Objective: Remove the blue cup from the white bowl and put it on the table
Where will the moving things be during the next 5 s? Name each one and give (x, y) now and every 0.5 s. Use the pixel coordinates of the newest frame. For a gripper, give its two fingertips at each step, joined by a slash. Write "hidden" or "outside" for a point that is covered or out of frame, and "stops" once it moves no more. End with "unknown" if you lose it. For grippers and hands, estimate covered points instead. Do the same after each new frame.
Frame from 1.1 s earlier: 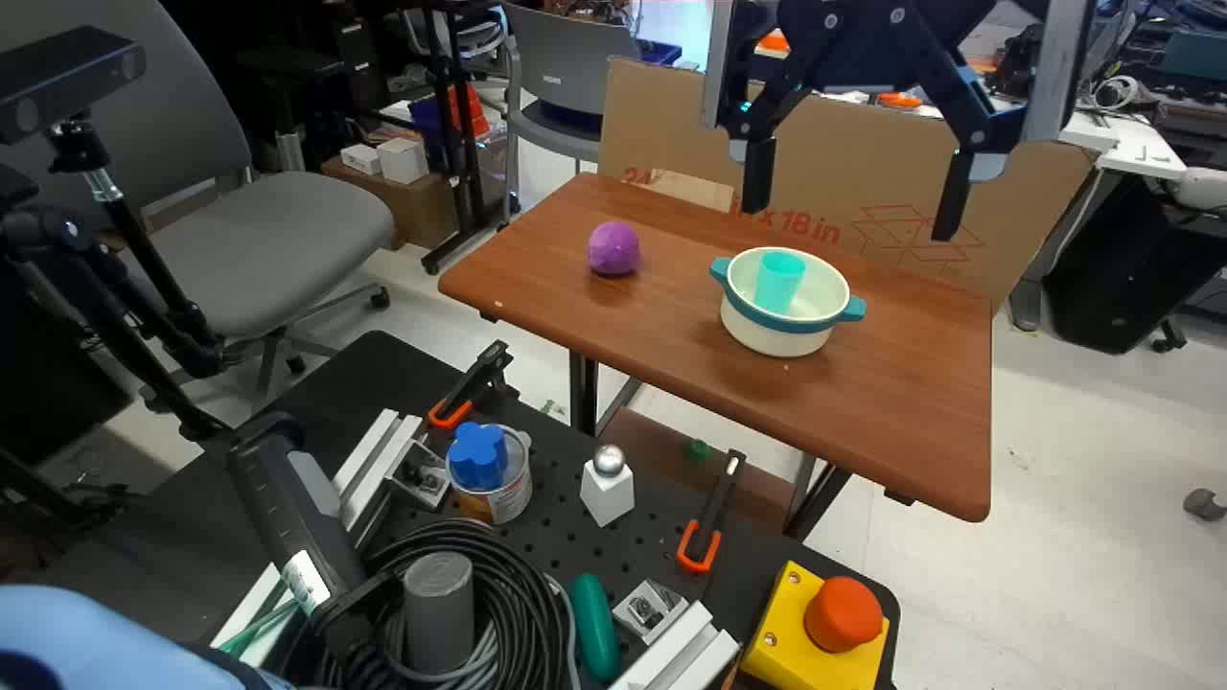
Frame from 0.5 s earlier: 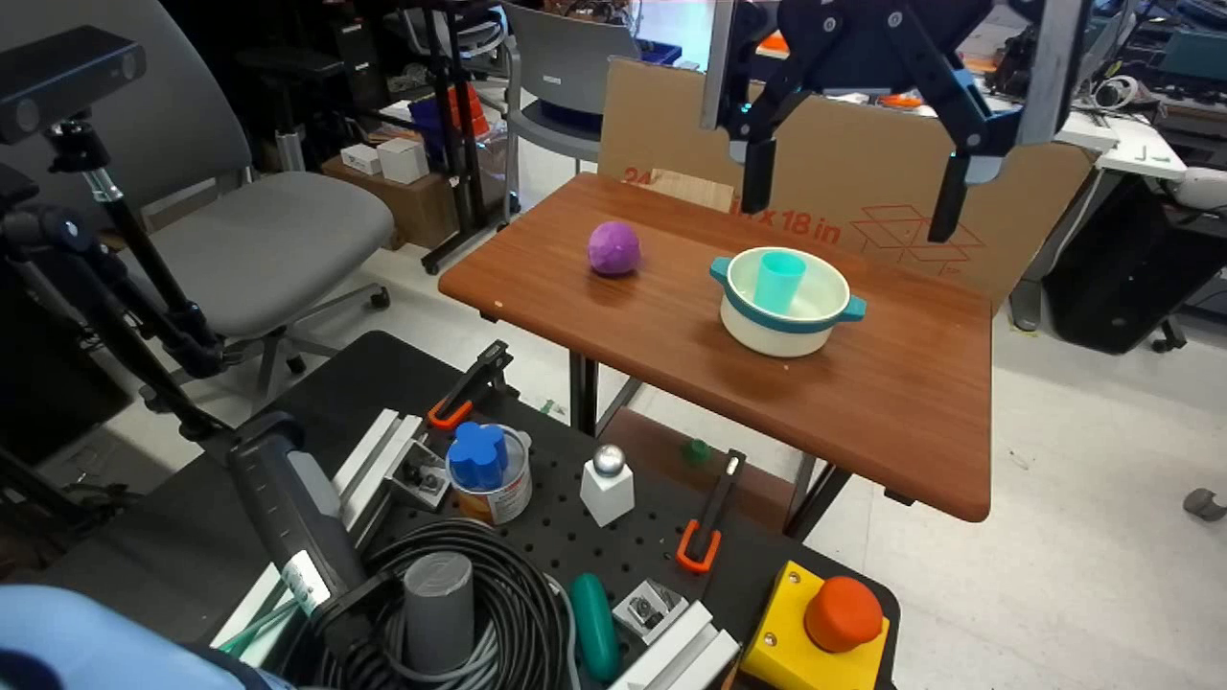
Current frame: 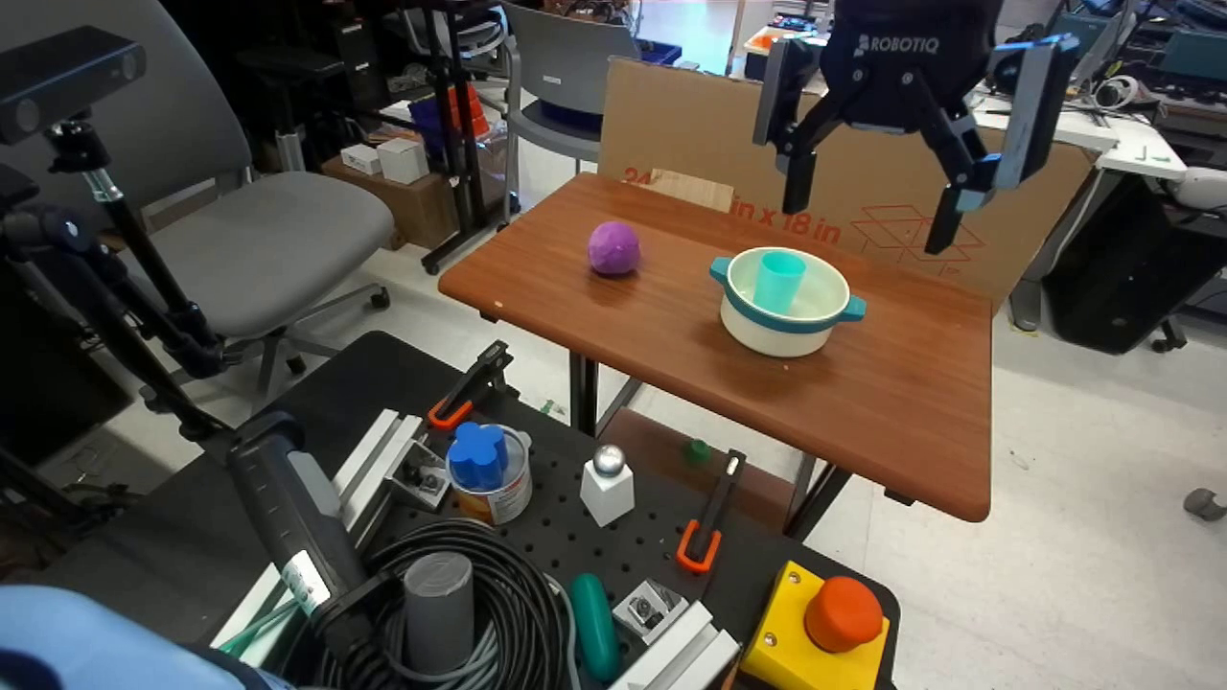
teal blue plastic cup: (778, 284) (778, 284) (778, 284) (778, 284) (778, 284) (770, 284) (763, 237) (764, 140) (747, 158) (737, 177) (733, 198)
gripper: (932, 248)/(800, 214) (844, 268)/(766, 219) (833, 261)/(765, 215) (829, 279)/(766, 236) (820, 292)/(761, 253) (796, 280)/(767, 260) (790, 240)/(768, 224) (797, 101)/(776, 81) (777, 122)/(762, 104) (750, 189)/(739, 173) (751, 204)/(741, 188)

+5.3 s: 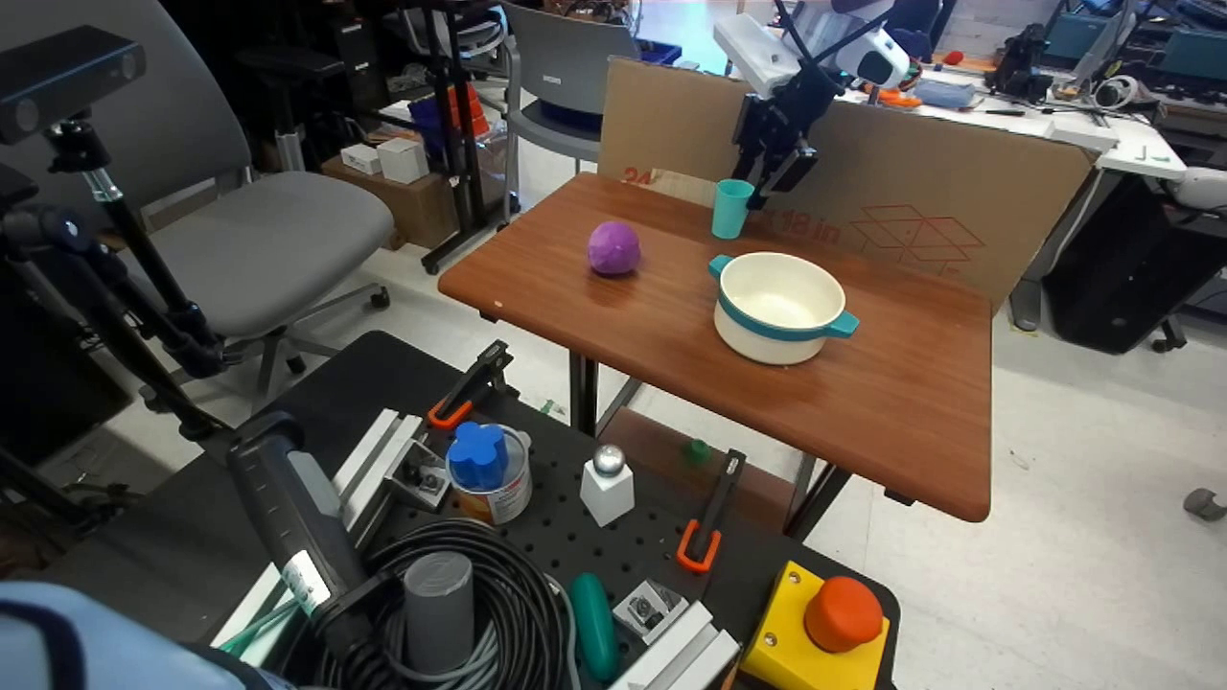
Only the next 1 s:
gripper: (752, 210)/(736, 187) (765, 185)/(723, 152) (780, 156)/(720, 120)

